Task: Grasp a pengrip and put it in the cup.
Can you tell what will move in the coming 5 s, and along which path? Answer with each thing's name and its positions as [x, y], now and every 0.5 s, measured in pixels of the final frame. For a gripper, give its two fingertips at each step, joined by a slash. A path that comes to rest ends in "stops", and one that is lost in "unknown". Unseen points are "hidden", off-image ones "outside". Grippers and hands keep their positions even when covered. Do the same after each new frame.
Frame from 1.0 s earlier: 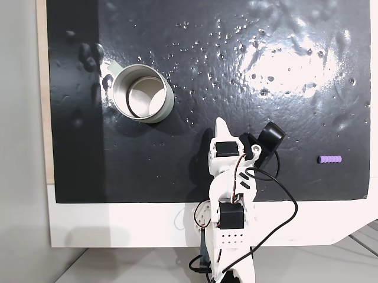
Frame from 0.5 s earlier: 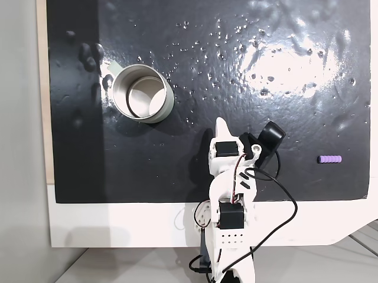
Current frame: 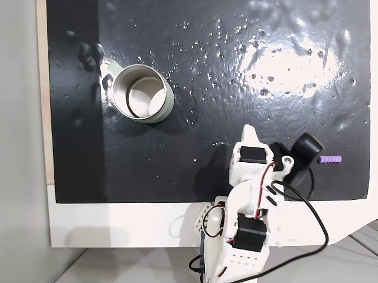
purple pen grip: [330, 159] [330, 159] hidden [330, 159] [330, 159] [329, 162] [328, 173] [341, 171] [328, 145] [289, 113] hidden
gripper: [250, 129]/[250, 129] [293, 143]/[293, 143] [343, 163]/[350, 146] [334, 182]/[340, 149] [330, 179]/[334, 151] [327, 177]/[330, 153] [325, 178]/[325, 176] [347, 171]/[348, 170] [353, 146]/[354, 146] [250, 95]/[250, 94] [156, 88]/[155, 88]

